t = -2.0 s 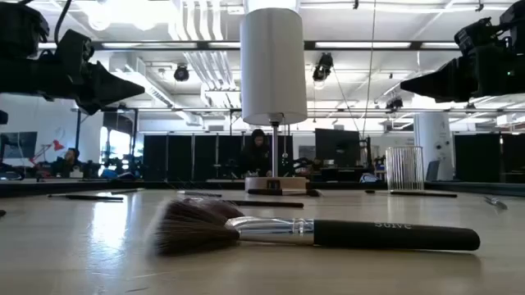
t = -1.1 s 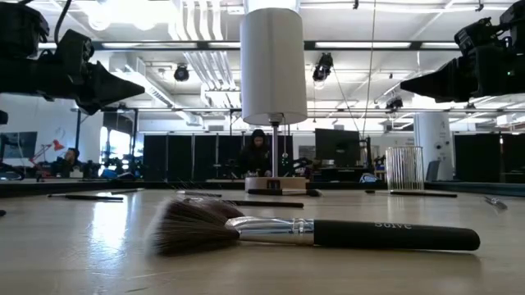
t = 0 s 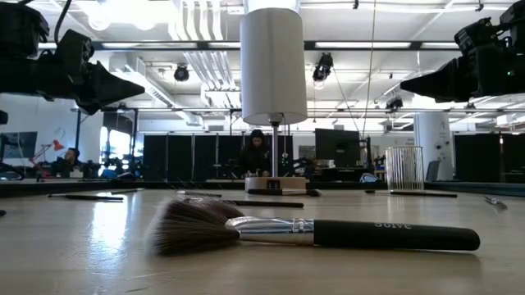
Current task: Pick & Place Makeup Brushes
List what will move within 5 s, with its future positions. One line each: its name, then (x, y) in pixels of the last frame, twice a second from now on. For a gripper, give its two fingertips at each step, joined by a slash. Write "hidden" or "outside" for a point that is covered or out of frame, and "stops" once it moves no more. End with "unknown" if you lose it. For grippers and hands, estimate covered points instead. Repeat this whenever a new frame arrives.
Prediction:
slim black makeup brush: (411, 193) (411, 193) (411, 193) (411, 193) (411, 193) (411, 193) (411, 193) (413, 193) (390, 134) (395, 133) (399, 132)
robot's left gripper: (141, 96)/(141, 96) (142, 92)/(142, 92) (145, 102)/(145, 102) (150, 88)/(150, 88) stops
robot's right gripper: (401, 86)/(401, 86) (403, 54)/(403, 54) (388, 66)/(388, 66) (372, 114)/(372, 114) (357, 142)/(363, 144) (368, 180)/(377, 180) (367, 195)/(374, 195) (368, 194)/(369, 194) (355, 114)/(355, 114) (370, 81)/(370, 81) (392, 108)/(392, 108)

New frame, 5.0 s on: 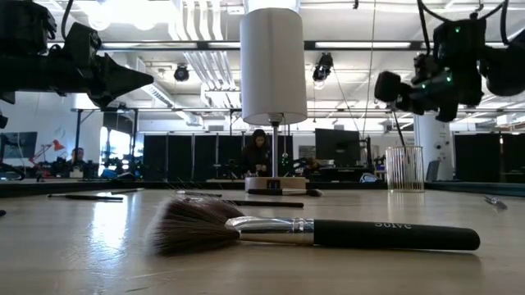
slim black makeup brush: (399, 132) (397, 145) (395, 159) (399, 162) stops
slim black makeup brush: (127, 191) (127, 191) (127, 191) (127, 191) (127, 191) (127, 191) (132, 192) (130, 191) (130, 191) (141, 183) (158, 183)
robot's left gripper: (152, 90)/(152, 90) (152, 97)/(152, 97) (152, 104)/(152, 104) (155, 105)/(155, 105) (141, 145)/(144, 144) (138, 168)/(145, 167) (139, 182)/(146, 183) (138, 172)/(144, 172) (139, 184)/(146, 184) (146, 185)/(146, 185) (178, 145)/(178, 145)
robot's right gripper: (392, 108)/(392, 108) (388, 123)/(388, 123) (381, 129)/(388, 130) (368, 117)/(369, 117) (356, 112)/(356, 112) (353, 111)/(353, 111) stops

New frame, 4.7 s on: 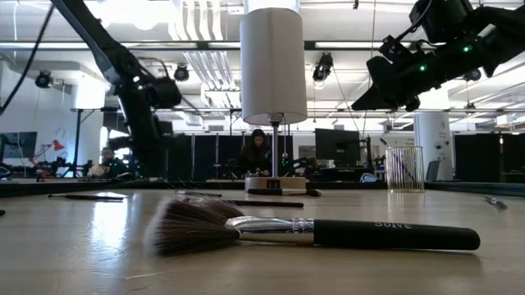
slim black makeup brush: (146, 179) (167, 185) (173, 190) (172, 191) (169, 191) (192, 145) (220, 87) (250, 52) (270, 51) (289, 62) (376, 87)
robot's left gripper: (156, 170)/(156, 170) (192, 129)/(192, 129) (163, 165)/(167, 163) (139, 186)/(145, 186) (129, 202)/(130, 202) (146, 180)/(146, 180) (201, 100)/(201, 100) (236, 80)/(236, 80) (254, 78)/(254, 78) (242, 82)/(243, 77) (228, 87)/(228, 83)
robot's right gripper: (352, 108)/(352, 108) (347, 106)/(347, 106) (340, 113)/(340, 113) (340, 112)/(340, 112) (340, 112)/(340, 112) (340, 113)/(340, 113) (319, 81)/(320, 85) (279, 41)/(280, 56) (274, 23)/(274, 31) (284, 26)/(284, 27) (369, 72)/(369, 72)

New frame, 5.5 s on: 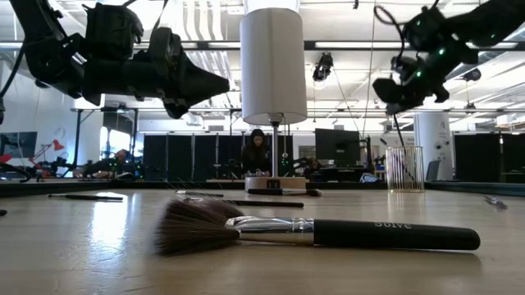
slim black makeup brush: (399, 130) (399, 157) (399, 163) stops
slim black makeup brush: (244, 202) (244, 202) (244, 202) (244, 202) (244, 202) (244, 202) (256, 172) (276, 154) (281, 151) stops
robot's left gripper: (228, 88)/(228, 84) (226, 95)/(226, 91) (224, 107)/(225, 103) (215, 137)/(215, 137) (191, 186)/(191, 184) (180, 211)/(180, 211) (203, 168)/(203, 168) (232, 137)/(232, 137) (234, 140)/(234, 140) (236, 138)/(236, 138) (239, 134)/(239, 134)
robot's right gripper: (388, 116)/(388, 116) (387, 143)/(388, 143) (383, 136)/(390, 137) (367, 109)/(367, 110) (366, 112)/(366, 112) (360, 105)/(360, 105) (355, 105)/(355, 105) (321, 108)/(320, 110) (291, 137)/(288, 136) (278, 148)/(276, 148) (280, 155)/(279, 155)

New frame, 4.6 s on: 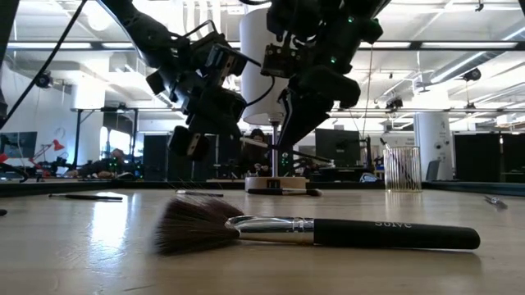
slim black makeup brush: (283, 149) (285, 149) (332, 133) (380, 117) (394, 138) (400, 155) (398, 162) stops
slim black makeup brush: (85, 197) (85, 197) (85, 197) (85, 197) (85, 197) (85, 197) (85, 197) (85, 197) (85, 197) (88, 197) (146, 187)
robot's left gripper: (236, 138)/(236, 138) (236, 137)/(236, 135) (240, 92)/(241, 88) (223, 86)/(223, 86) (222, 89)/(222, 89) (222, 90)/(222, 90) (219, 103)/(219, 103) (207, 133)/(207, 133) (102, 172)/(100, 171) (103, 196)/(100, 198) (163, 190)/(163, 190)
robot's right gripper: (280, 151)/(278, 150) (281, 153)/(280, 153) (314, 127)/(314, 127) (372, 111)/(372, 111) (391, 128)/(392, 128) (391, 141)/(394, 141) (388, 134)/(388, 134) (372, 118)/(372, 118) (369, 122)/(369, 122) stops

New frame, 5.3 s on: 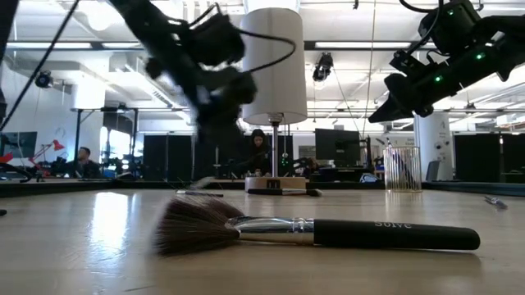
slim black makeup brush: (227, 171) (304, 199) (301, 203) (300, 204) (299, 204) (298, 196) (310, 177) (311, 177) (319, 173) (350, 149) (377, 118)
robot's left gripper: (251, 160)/(251, 160) (307, 196)/(307, 196) (245, 170)/(245, 168) (231, 196)/(229, 195) (234, 215)/(233, 215) (240, 178)/(240, 178) (258, 153)/(258, 153) (259, 152)/(259, 152) (261, 151)/(261, 151) (261, 90)/(261, 85) (225, 66)/(224, 61)
robot's right gripper: (369, 121)/(369, 121) (370, 119)/(370, 119) (369, 118)/(369, 118) (368, 117)/(368, 117) (368, 117)/(368, 117) (360, 107)/(360, 109) (322, 118)/(322, 125) (286, 159)/(289, 163) (278, 168)/(279, 169) (316, 126)/(316, 126) (369, 97)/(369, 97)

